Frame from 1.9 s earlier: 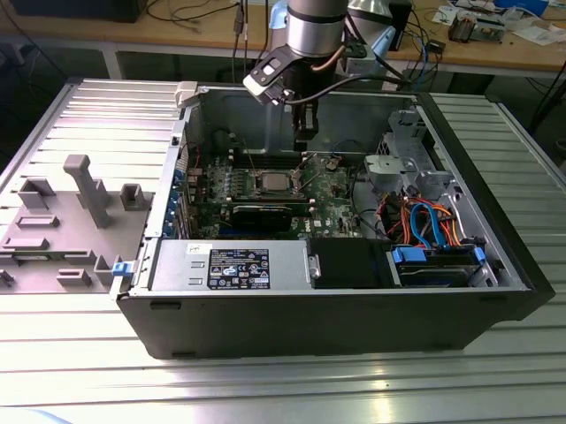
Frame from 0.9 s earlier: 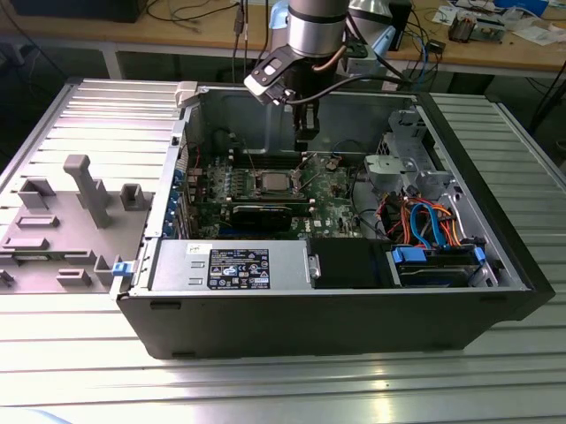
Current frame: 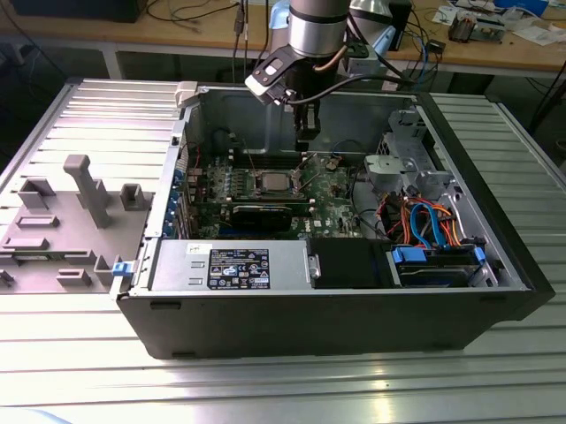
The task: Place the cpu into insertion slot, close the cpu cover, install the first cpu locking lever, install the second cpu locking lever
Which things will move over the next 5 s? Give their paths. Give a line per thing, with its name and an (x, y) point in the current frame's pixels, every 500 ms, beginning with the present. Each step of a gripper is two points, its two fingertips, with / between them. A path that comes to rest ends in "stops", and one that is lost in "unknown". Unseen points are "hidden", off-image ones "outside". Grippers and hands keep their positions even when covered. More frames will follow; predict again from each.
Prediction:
gripper: (301, 151)/(301, 151) (301, 151)/(301, 151) (303, 151)/(303, 151) (307, 151)/(307, 151) (311, 151)/(311, 151) (314, 151)/(314, 151) (316, 151)/(316, 151) (319, 151)/(319, 151) stops

